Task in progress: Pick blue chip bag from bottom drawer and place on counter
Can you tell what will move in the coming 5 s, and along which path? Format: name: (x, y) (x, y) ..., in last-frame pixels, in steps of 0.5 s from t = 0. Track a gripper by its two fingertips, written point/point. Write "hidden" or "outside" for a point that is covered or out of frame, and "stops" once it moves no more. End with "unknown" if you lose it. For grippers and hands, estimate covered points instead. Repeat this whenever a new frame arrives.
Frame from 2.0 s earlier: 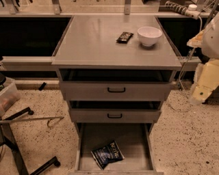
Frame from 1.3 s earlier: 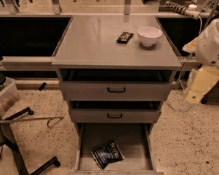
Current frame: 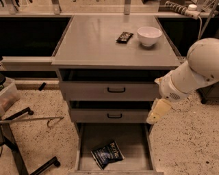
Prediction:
robot gripper: (148, 123)/(155, 81) (143, 129)/(150, 88) (132, 144)/(140, 105) (127, 149)/(136, 111) (126, 151)/(134, 112) (115, 156)/(123, 119) (108, 158)/(115, 124) (109, 159)/(115, 127) (108, 160)/(115, 128) (108, 160)/(114, 131) (108, 162)/(115, 135)

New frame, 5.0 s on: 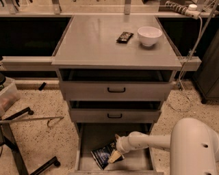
blue chip bag: (107, 154) (107, 154) (107, 155) (107, 155) (106, 154) (106, 154) (106, 153) (107, 144) (107, 140) (107, 134) (107, 119)
robot gripper: (108, 162)/(115, 135) (106, 163)/(113, 136) (103, 165)/(110, 140) (102, 165)/(107, 144) (102, 162)/(106, 145) (102, 160)/(106, 145) (102, 159)/(106, 144) (103, 151)/(107, 136) (103, 148)/(107, 132) (103, 142)/(106, 126) (103, 128)/(106, 110)

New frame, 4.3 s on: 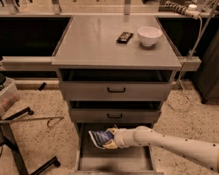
blue chip bag: (107, 139) (107, 124) (107, 109) (107, 96) (107, 87) (94, 55) (79, 32) (80, 26) (88, 31) (93, 42) (94, 46)
robot gripper: (103, 146)/(106, 131) (103, 132)/(106, 115) (103, 119)/(106, 99) (103, 106)/(106, 85) (103, 97)/(105, 75) (90, 67)/(92, 42) (76, 44)/(78, 17) (75, 35)/(80, 13) (82, 38)/(89, 20) (86, 48)/(94, 32) (88, 51)/(95, 36)

